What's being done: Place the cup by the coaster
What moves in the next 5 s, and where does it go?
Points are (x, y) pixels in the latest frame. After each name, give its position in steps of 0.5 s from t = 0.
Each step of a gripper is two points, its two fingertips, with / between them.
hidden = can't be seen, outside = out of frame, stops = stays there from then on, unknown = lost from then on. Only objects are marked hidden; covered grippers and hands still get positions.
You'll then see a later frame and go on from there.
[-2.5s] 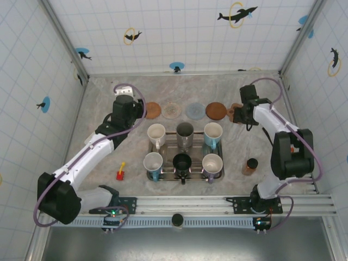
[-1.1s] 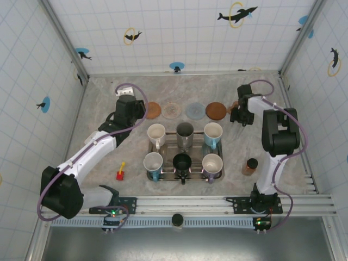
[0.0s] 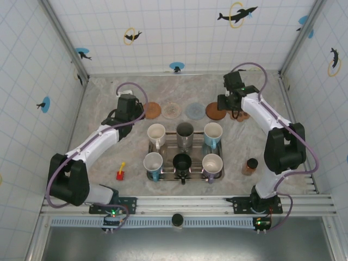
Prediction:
robot's left gripper: (130, 109)/(141, 106) (124, 100)/(135, 96) (117, 103)/(126, 98) (120, 100)/(129, 95) (125, 100)/(133, 95) (125, 101)/(133, 96) (125, 102)/(133, 97) (123, 102)/(131, 96) (115, 91)/(125, 86) (124, 92)/(136, 87) (134, 99)/(146, 97)
robot's right gripper: (220, 105)/(232, 105) (215, 102)/(228, 102) (216, 100)/(229, 100) (215, 102)/(229, 102) (215, 103)/(229, 102) (215, 102)/(228, 102) (215, 104)/(228, 103) (216, 103)/(229, 103) (218, 102)/(232, 103) (216, 108)/(229, 109) (215, 111)/(227, 111)

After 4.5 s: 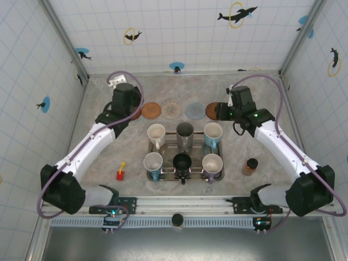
light blue mug: (213, 135) (213, 135) (213, 135) (213, 135) (213, 135) (213, 135) (213, 135) (213, 135) (213, 134) (217, 128) (220, 122)
robot's left gripper: (125, 93)/(137, 88) (133, 100)/(146, 97) (130, 99)/(144, 97) (129, 99)/(143, 97) (130, 100)/(143, 98) (131, 100)/(144, 99) stops
robot's right gripper: (216, 108)/(229, 109) (215, 112)/(227, 112) (211, 132)/(224, 130) (211, 144)/(224, 143) (208, 143)/(220, 143) (208, 145)/(218, 144) (210, 145)/(217, 144) (213, 144)/(215, 144) (214, 144)/(216, 144) (215, 139)/(217, 138) (223, 127)/(226, 127)

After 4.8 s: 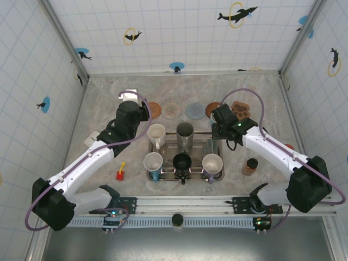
light blue mug: (220, 122) hidden hidden hidden hidden (243, 105) stops
robot's right gripper: (218, 130)/(221, 130) (226, 119)/(228, 119) (233, 113)/(235, 113) (236, 114)/(238, 114) (239, 112)/(241, 112) (239, 112)/(241, 113) (239, 111)/(241, 111) (239, 111)/(241, 111) (240, 111)/(242, 112) (239, 111)/(242, 112) (235, 110)/(245, 112)

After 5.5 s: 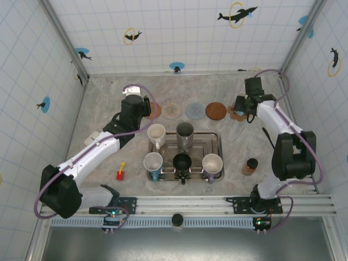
robot's left gripper: (132, 98)/(146, 97) (135, 99)/(148, 97) (144, 102)/(157, 101) (147, 125)/(159, 125) (148, 141)/(159, 141) (152, 144)/(162, 144) (154, 144)/(161, 144) (155, 144)/(160, 144) (155, 143)/(157, 143) (153, 137)/(155, 137) (147, 122)/(150, 122)
robot's right gripper: (238, 105)/(251, 108) (223, 84)/(237, 88) (219, 94)/(232, 99) (220, 96)/(234, 102) (220, 96)/(233, 101) (220, 96)/(233, 101) (219, 96)/(232, 101) (220, 95)/(233, 101) (221, 96)/(233, 101) stops

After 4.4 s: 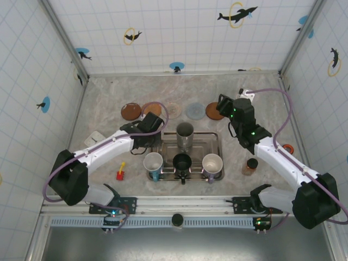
robot's left gripper: (153, 140)/(155, 140) (150, 124)/(152, 124) (137, 113)/(139, 112) (130, 113)/(132, 112) (127, 112)/(129, 111) (125, 113)/(127, 112) (127, 111)/(129, 110) stops
robot's right gripper: (221, 95)/(234, 101) (222, 96)/(234, 101) (224, 97)/(235, 103) (222, 99)/(234, 104) (219, 102)/(230, 107) (217, 102)/(228, 107) (216, 100)/(227, 105) stops

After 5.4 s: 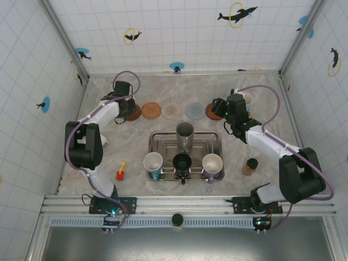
robot's left gripper: (128, 111)/(130, 111) (127, 110)/(131, 109) (125, 109)/(131, 107) (124, 100)/(131, 97) (129, 101)/(139, 98) (126, 102)/(137, 99) (125, 101)/(137, 99) stops
robot's right gripper: (214, 100)/(225, 105) (214, 100)/(225, 105) (214, 101)/(225, 106) (207, 95)/(219, 99) (201, 102)/(216, 103) (202, 120)/(219, 117) (200, 138)/(218, 134) (195, 144)/(213, 141) (184, 148)/(201, 144) (179, 146)/(193, 143) (181, 146)/(191, 144)

